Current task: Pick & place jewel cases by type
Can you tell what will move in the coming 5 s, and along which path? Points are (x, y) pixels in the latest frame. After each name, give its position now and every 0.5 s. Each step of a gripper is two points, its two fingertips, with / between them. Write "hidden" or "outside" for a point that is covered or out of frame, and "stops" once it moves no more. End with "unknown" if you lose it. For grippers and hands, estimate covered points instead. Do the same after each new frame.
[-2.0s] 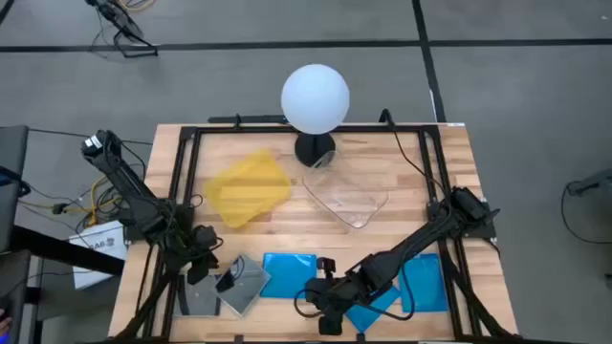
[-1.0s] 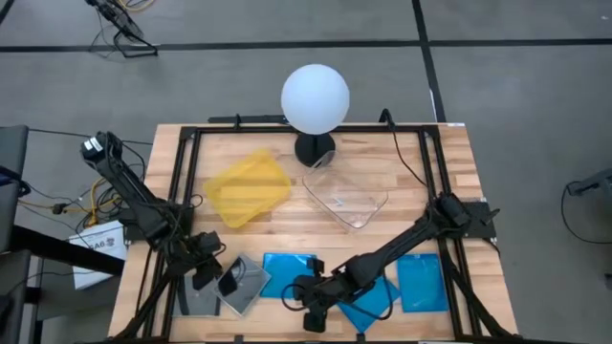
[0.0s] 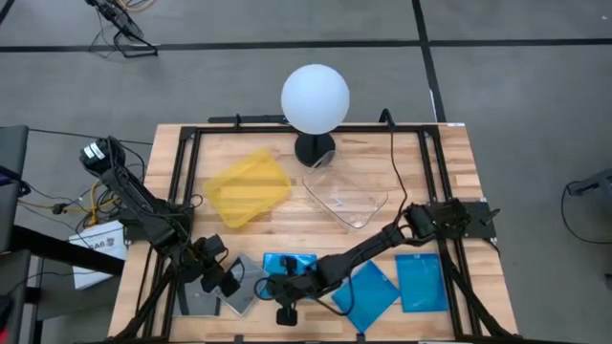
gray jewel case: (242, 284) (242, 284) (242, 284) (242, 284) (240, 285) (239, 282) (244, 273) (246, 266) (246, 263) stops
robot's right gripper: (269, 294)/(269, 294) (269, 291)/(269, 291) (268, 294)/(268, 294) (262, 287)/(262, 287) (258, 284)/(258, 284) (256, 280)/(256, 280) (253, 273)/(253, 273) (248, 274)/(248, 274) (248, 278)/(248, 275) (246, 277)/(246, 272) (245, 275)/(246, 270)

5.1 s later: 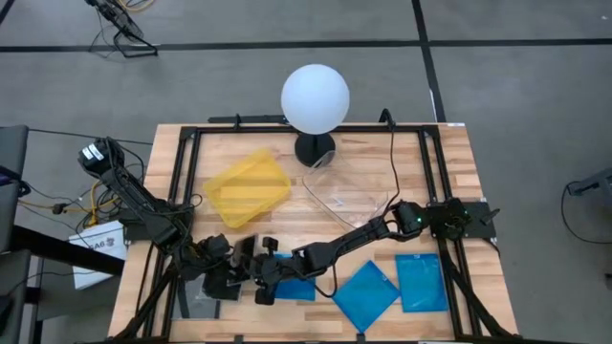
gray jewel case: (244, 258) (245, 254) (244, 252) (244, 248) (245, 235) (244, 213) (244, 188) (243, 182) stops
robot's left gripper: (233, 270)/(235, 278) (238, 263)/(239, 272) (241, 260)/(242, 270) (244, 257)/(245, 267) (247, 241)/(249, 252) (238, 208)/(242, 220) (238, 189)/(245, 199) (241, 187)/(247, 196) (241, 185)/(248, 194) (236, 187)/(244, 194) (233, 192)/(241, 197)
robot's right gripper: (246, 275)/(246, 269) (243, 273)/(244, 268) (238, 269)/(239, 264) (239, 265)/(239, 260) (243, 251)/(243, 245) (241, 225)/(240, 220) (246, 207)/(245, 203) (247, 206)/(246, 201) (247, 207)/(245, 202) (242, 206)/(240, 202) (241, 210)/(239, 206)

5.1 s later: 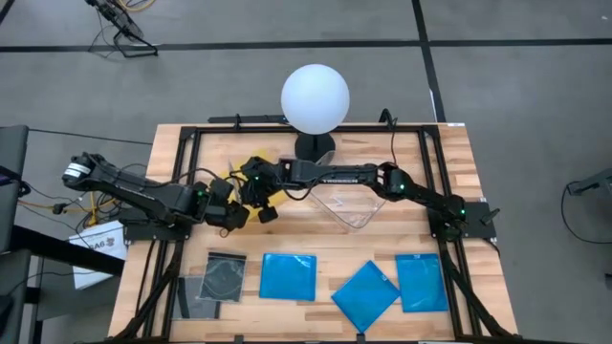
gray jewel case: (239, 185) (240, 189) (240, 192) (242, 196) stops
robot's left gripper: (232, 194)/(241, 199) (234, 196)/(242, 202) (234, 199)/(242, 204) (234, 200)/(242, 206) (238, 201)/(245, 208) (239, 221)/(244, 230) (220, 240)/(224, 250) (199, 254)/(203, 264) (190, 260)/(195, 269) (193, 264)/(199, 272) (199, 268)/(205, 276)
robot's right gripper: (241, 211)/(239, 207) (244, 214)/(242, 210) (246, 211)/(245, 206) (259, 198)/(258, 194) (261, 191)/(260, 186) (276, 212)/(275, 207) (273, 259)/(273, 254) (254, 260)/(255, 254) (244, 271)/(245, 266) (248, 278)/(248, 273) (248, 275)/(249, 271)

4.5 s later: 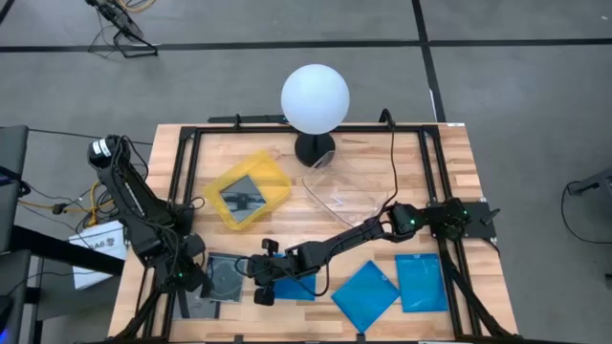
gray jewel case: (223, 277) (224, 278) (226, 279) (228, 282) (228, 280) (221, 258) (221, 255) (222, 252) (224, 250) (225, 248) (226, 246)
robot's left gripper: (193, 264)/(198, 272) (199, 268)/(204, 276) (207, 267)/(211, 275) (209, 268)/(213, 276) (220, 271)/(224, 279) (229, 263)/(233, 271) (230, 263)/(234, 271) (231, 262)/(235, 271) (233, 260)/(237, 269) (236, 256)/(239, 266) (238, 252)/(242, 262)
robot's right gripper: (248, 278)/(249, 273) (248, 275)/(249, 270) (249, 278)/(250, 273) (249, 277)/(250, 272) (245, 274)/(246, 269) (239, 270)/(240, 266) (235, 269)/(236, 264) (232, 266)/(233, 262) stops

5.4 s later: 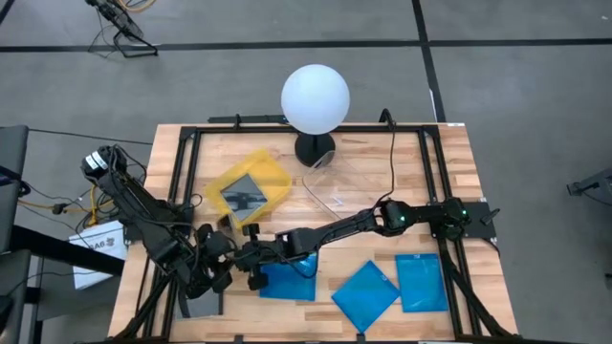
gray jewel case: (226, 241) (220, 216) (224, 210) (229, 204) (233, 199) (234, 199) (238, 199) stops
robot's left gripper: (238, 247)/(242, 257) (233, 219)/(238, 230) (239, 199)/(245, 209) (238, 185)/(245, 195) (245, 188)/(251, 197) (244, 191)/(251, 200) (230, 209)/(236, 218) (212, 233)/(218, 242) stops
robot's right gripper: (233, 256)/(233, 256) (229, 235)/(229, 235) (240, 218)/(240, 218) (243, 208)/(243, 208) (253, 208)/(253, 208) (257, 211)/(257, 211) (261, 219)/(261, 219) (258, 245)/(258, 245) (268, 257)/(268, 257) (297, 244)/(297, 244) (319, 236)/(319, 236)

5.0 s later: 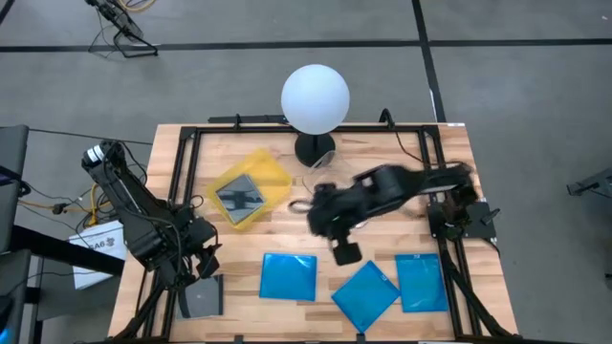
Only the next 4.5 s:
gray jewel case: (200, 295) (200, 295) (200, 295) (200, 295) (205, 292) (210, 288) (228, 275) (248, 260) (265, 246) (268, 239)
blue jewel case: (288, 276) (288, 276) (288, 276) (288, 276) (288, 276) (288, 276) (294, 275) (301, 274) (307, 273) (310, 272)
robot's left gripper: (215, 234)/(220, 244) (217, 231)/(223, 241) (216, 233)/(222, 242) (202, 254)/(208, 264) (197, 281)/(201, 291) (204, 279)/(208, 289) (235, 254)/(240, 264) (252, 240)/(257, 249) (260, 234)/(266, 243) (264, 221)/(271, 229)
robot's right gripper: (319, 236)/(319, 236) (343, 221)/(343, 221) (353, 211)/(353, 211) (318, 243)/(318, 243) (305, 258)/(305, 258) (305, 258)/(305, 258) (306, 258)/(306, 258) (303, 252)/(303, 252) (295, 240)/(295, 240) (300, 232)/(300, 232)

